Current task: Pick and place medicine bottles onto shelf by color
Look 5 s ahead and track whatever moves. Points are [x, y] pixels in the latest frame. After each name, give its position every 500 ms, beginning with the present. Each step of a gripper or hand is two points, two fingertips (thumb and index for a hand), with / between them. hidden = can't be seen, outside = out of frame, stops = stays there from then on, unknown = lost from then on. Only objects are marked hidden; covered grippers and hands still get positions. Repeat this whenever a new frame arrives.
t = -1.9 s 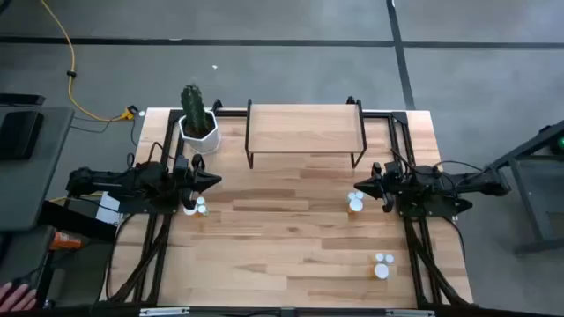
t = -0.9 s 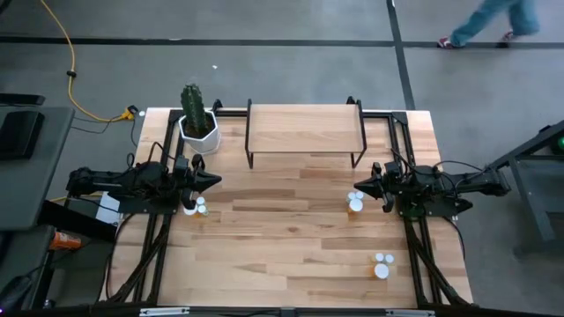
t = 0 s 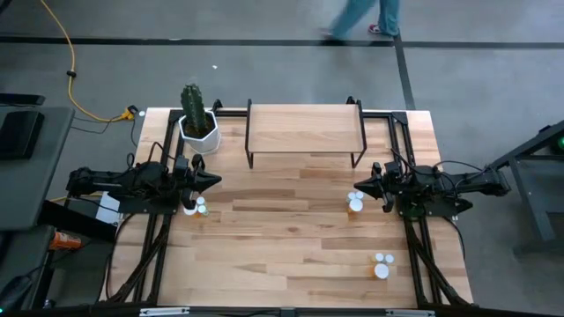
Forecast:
robot's left gripper: [221, 180]/[221, 180] [221, 180]/[221, 180] [221, 180]/[221, 180] [221, 180]/[221, 180] [221, 180]/[221, 180] [221, 180]/[221, 180] [221, 180]/[221, 180] [221, 180]/[221, 180] [211, 163]/[211, 163] [209, 145]/[205, 150] [238, 144]/[231, 156]

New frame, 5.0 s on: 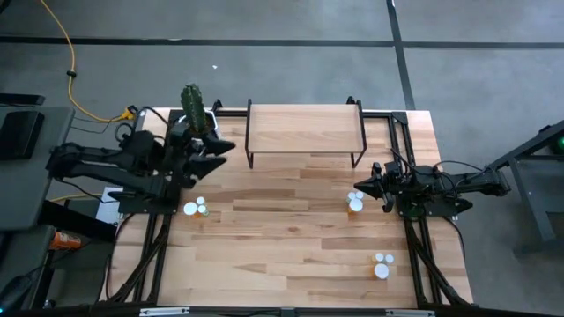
robot's left gripper: [238, 144]/[231, 156] [212, 187]/[224, 195] [195, 194]/[210, 199] [197, 193]/[211, 199] [193, 198]/[207, 203] [195, 199]/[205, 202] [197, 199]/[203, 201] [197, 194]/[204, 196] [210, 174]/[216, 177] [240, 140]/[245, 144] [260, 107]/[264, 113]

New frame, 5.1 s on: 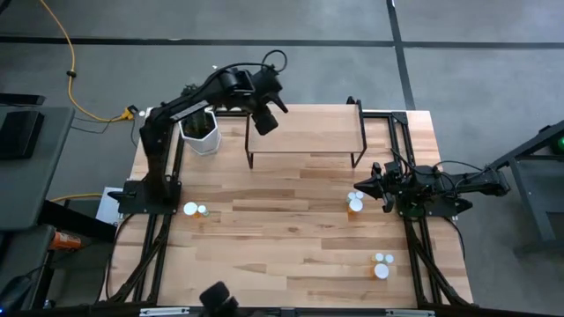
human hand: outside [217, 309]/[207, 298] [213, 306]/[204, 296] [212, 307]/[203, 297] [210, 311]/[200, 302] [208, 314]/[197, 307] outside outside outside outside outside
robot's left gripper: [259, 105]/[263, 112] [258, 106]/[261, 113] [254, 107]/[256, 114] [254, 105]/[258, 115] [254, 98]/[260, 111] [260, 89]/[269, 100] [294, 93]/[301, 108] [302, 111]/[309, 128] [276, 124]/[280, 139] [249, 131]/[250, 146] [242, 134]/[241, 150]
robot's right gripper: [354, 186]/[354, 186] [354, 186]/[354, 186] [354, 186]/[354, 186] [354, 186]/[354, 186] [354, 186]/[354, 186] [354, 186]/[354, 186] [354, 186]/[354, 186] [354, 186]/[354, 186] [354, 186]/[354, 186] [357, 171]/[357, 171] [380, 142]/[380, 142]

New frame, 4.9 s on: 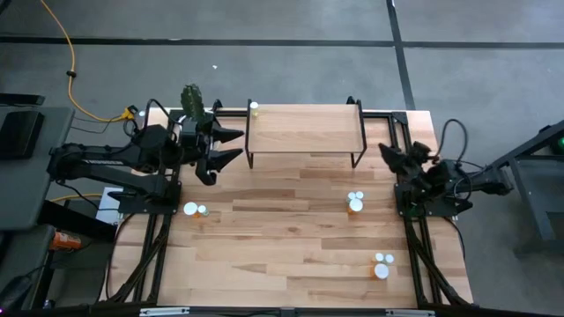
robot's right gripper: [380, 144]/[380, 144] [373, 132]/[373, 132] [357, 129]/[357, 129] [349, 141]/[354, 134] [344, 156]/[347, 143] stops

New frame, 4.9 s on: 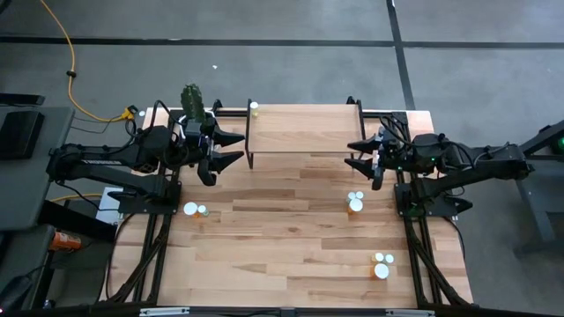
robot's right gripper: [344, 160]/[346, 147] [323, 178]/[323, 164] [336, 202]/[339, 192] [366, 193]/[379, 191] [379, 228]/[389, 220] [378, 253]/[391, 247] [373, 259]/[386, 253] [372, 259]/[383, 254] [376, 259]/[382, 256] [361, 242]/[366, 239] [313, 163]/[318, 159]

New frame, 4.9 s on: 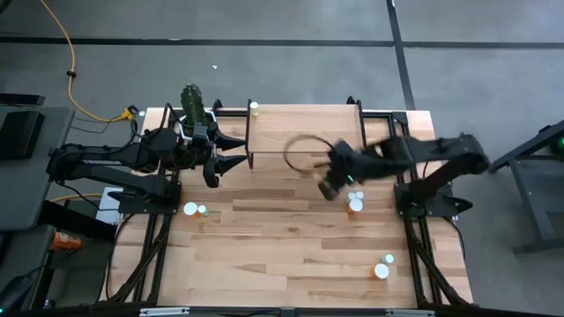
robot's left gripper: [246, 142]/[247, 155] [262, 147]/[268, 160] [259, 123]/[267, 134] [277, 133]/[277, 134] [282, 132]/[282, 132] [289, 139]/[289, 139] [290, 138]/[290, 138] [290, 140]/[290, 140] [291, 141]/[291, 141] [292, 143]/[292, 143] [292, 146]/[293, 146]
robot's right gripper: [321, 174]/[326, 169] [291, 148]/[294, 143] [287, 144]/[291, 139] [293, 142]/[297, 137] stops

